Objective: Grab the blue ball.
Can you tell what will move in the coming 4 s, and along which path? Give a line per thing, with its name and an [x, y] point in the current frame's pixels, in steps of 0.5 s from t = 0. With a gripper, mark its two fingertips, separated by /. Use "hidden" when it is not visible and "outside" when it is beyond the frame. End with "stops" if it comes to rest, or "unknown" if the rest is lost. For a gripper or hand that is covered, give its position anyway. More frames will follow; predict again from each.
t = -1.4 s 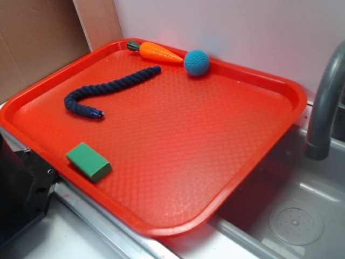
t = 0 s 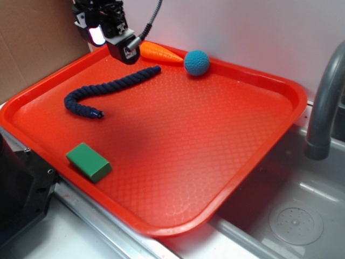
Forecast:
robot's right gripper: [107, 48]/[132, 61] [122, 66]/[147, 80] [147, 64]/[172, 77] [175, 67]/[200, 81] [188, 70]/[210, 82] [181, 71]/[195, 79] [122, 41]/[132, 43] [93, 1]/[103, 1] outside

